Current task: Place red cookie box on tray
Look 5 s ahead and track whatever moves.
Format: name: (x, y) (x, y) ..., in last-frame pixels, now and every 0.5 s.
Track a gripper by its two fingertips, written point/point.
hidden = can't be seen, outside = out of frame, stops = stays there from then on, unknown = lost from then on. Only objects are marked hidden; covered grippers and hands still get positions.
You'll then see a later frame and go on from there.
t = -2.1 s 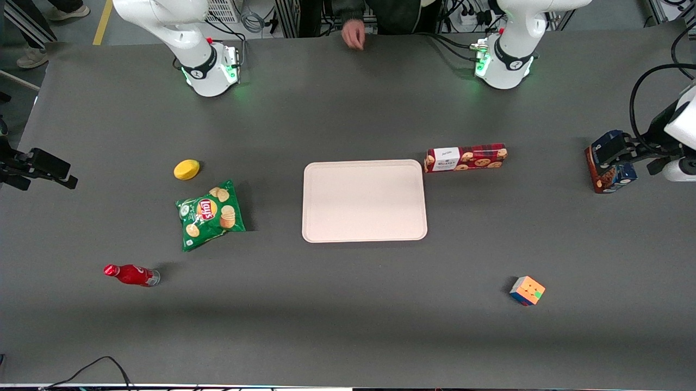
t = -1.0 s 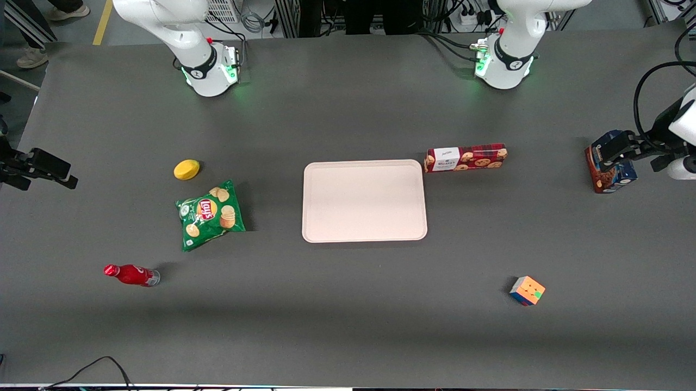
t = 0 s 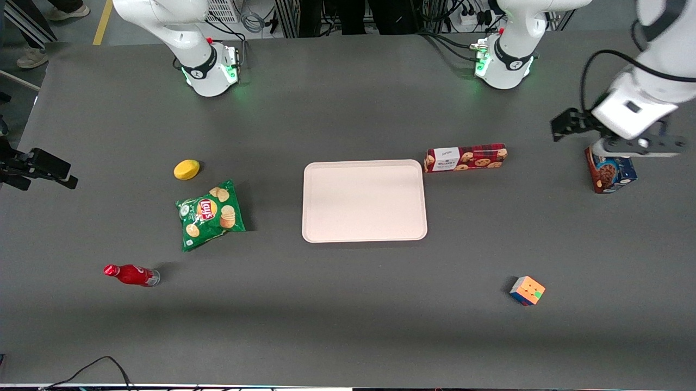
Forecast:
gripper: (558, 138)/(601, 138) (513, 118)/(552, 119) (505, 106)/(535, 127) (503, 108)/(523, 135) (477, 107)/(493, 133) (474, 115)/(488, 139) (465, 127)/(477, 150) (452, 126)/(460, 149) (457, 129)/(462, 153) (459, 132)/(465, 156) (458, 135)/(465, 159)

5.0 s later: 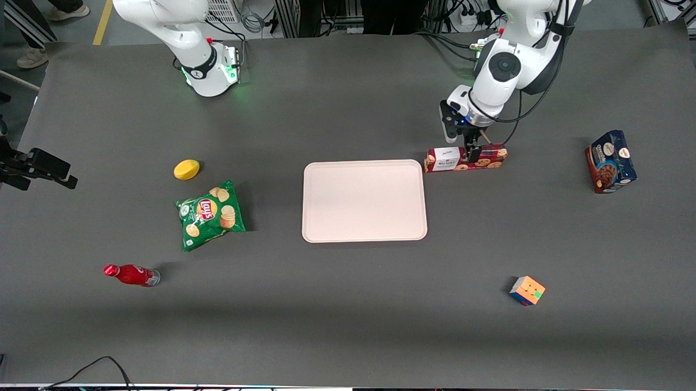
red cookie box: (465, 159) (465, 159) (465, 159) (465, 159) (464, 159) (471, 162) (494, 161) (515, 148) (458, 142) (411, 146) (403, 165)
gripper: (459, 135)/(465, 159) (476, 141)/(483, 166) (473, 141)/(480, 165) (464, 142)/(469, 165) (463, 153)/(465, 161) (463, 163)/(465, 171) (494, 156)/(496, 165) (520, 144)/(525, 153) (453, 129)/(463, 132) (401, 139)/(411, 138) (399, 166)/(407, 165)

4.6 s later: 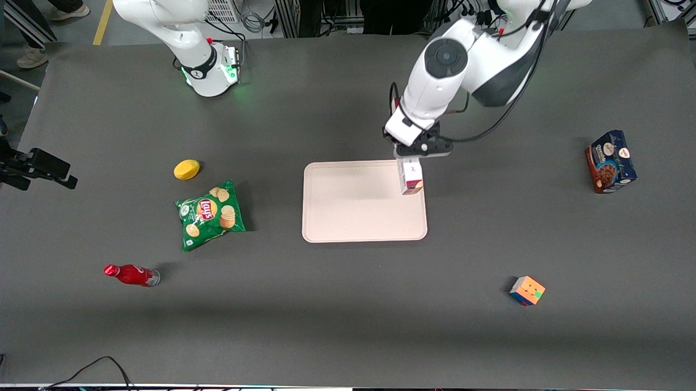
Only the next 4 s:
red cookie box: (405, 150) (403, 170) (403, 184) (406, 191) stops
gripper: (398, 146)/(408, 145) (398, 169)/(407, 169) (398, 183)/(407, 182) (401, 192)/(409, 192) (398, 193)/(414, 192) (395, 196)/(423, 195) (395, 184)/(429, 186) (467, 125)/(516, 128) (573, 137)/(623, 140)

